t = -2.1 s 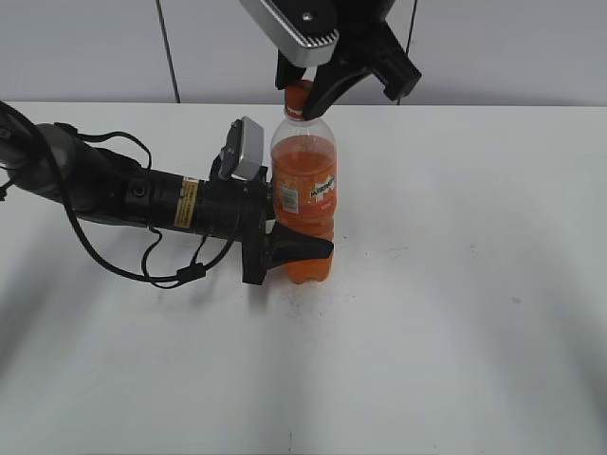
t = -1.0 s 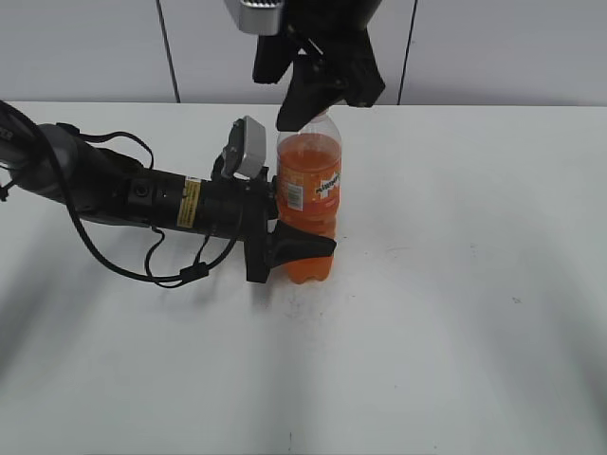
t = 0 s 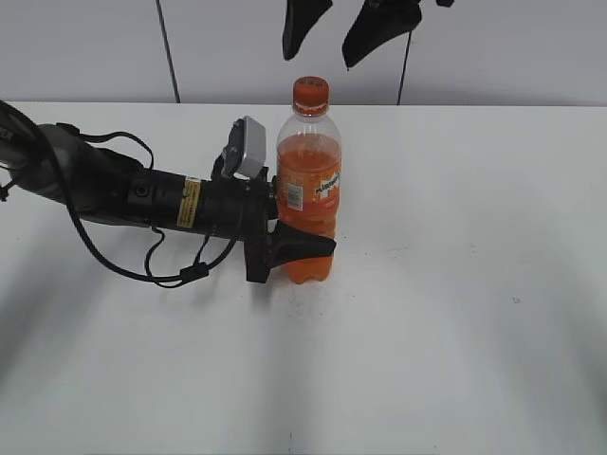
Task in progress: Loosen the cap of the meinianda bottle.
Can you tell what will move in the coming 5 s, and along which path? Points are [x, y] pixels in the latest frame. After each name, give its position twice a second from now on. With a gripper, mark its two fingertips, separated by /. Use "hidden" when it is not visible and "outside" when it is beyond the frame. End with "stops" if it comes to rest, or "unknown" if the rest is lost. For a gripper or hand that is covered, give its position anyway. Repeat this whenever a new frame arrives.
robot's right gripper: [290, 57]/[340, 64] [281, 83]/[330, 90] [287, 94]/[331, 99] [292, 96]/[322, 98] [292, 103]/[314, 92] [298, 111]/[303, 89] [308, 114]/[296, 90] [300, 116]/[281, 93] [299, 116]/[282, 92] [288, 125]/[270, 95] [259, 76]/[271, 45]

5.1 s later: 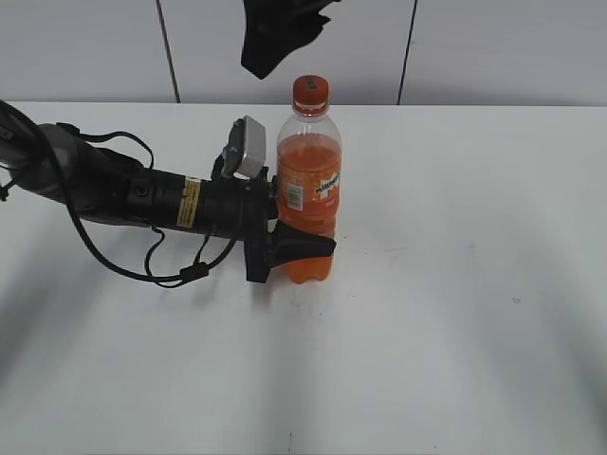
orange bottle cap: [310, 90] [311, 89] [311, 88] [311, 88] [311, 88] [311, 88] [310, 89] [310, 90] [299, 71] [297, 41] [385, 74]
robot's right gripper: [256, 71]/[274, 45] [295, 30]/[339, 27] [302, 51]/[348, 60] [283, 81]/[329, 91] [288, 85]/[334, 94] [292, 94]/[325, 99] [290, 101]/[317, 95] [299, 109]/[307, 88] [302, 109]/[301, 85] [284, 59]/[292, 35] [373, 77]/[397, 66]

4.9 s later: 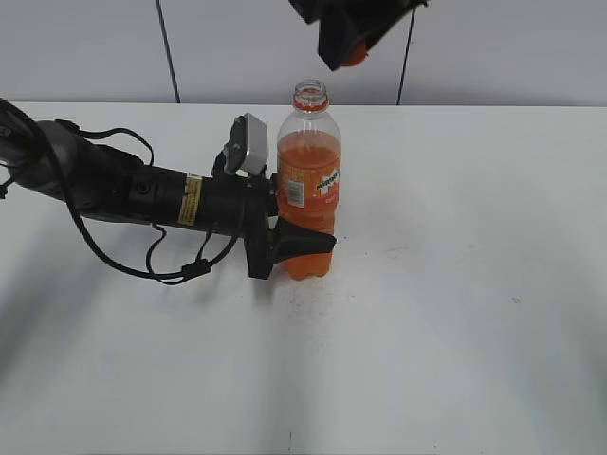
orange bottle cap: [350, 51] [498, 146] [549, 222] [528, 278] [515, 285] [506, 289] stops
robot's left gripper: [330, 219]/[334, 244] [330, 219]/[334, 244] [330, 219]/[334, 244] [330, 219]/[334, 244] [330, 219]/[334, 244] [330, 219]/[334, 244] [324, 210]/[331, 247] [337, 152]/[343, 191] [338, 57]/[346, 102] outside [36, 52]/[95, 68]
robot's right gripper: [335, 62]/[358, 49] [513, 119]/[540, 117] [537, 236]/[562, 238] [512, 282]/[536, 285] [503, 284]/[543, 289] [493, 264]/[540, 274] [494, 234]/[541, 244] [496, 246]/[543, 256] [514, 191]/[565, 203] [550, 127]/[604, 141] [562, 141]/outside

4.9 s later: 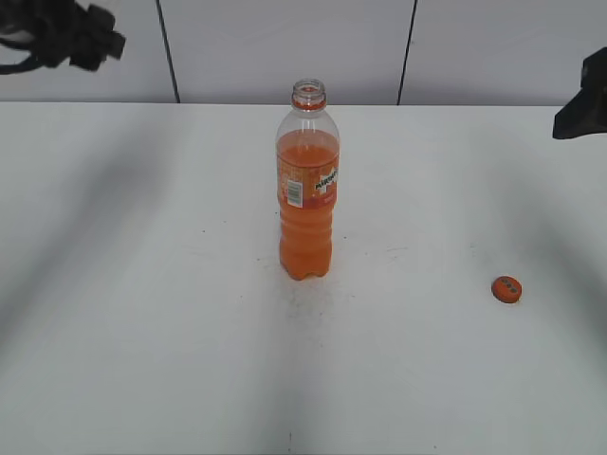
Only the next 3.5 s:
robot's left gripper: [40, 16]/[98, 37] outside outside outside stops
robot's right gripper: [561, 133]/outside [581, 221]/outside outside outside outside stops

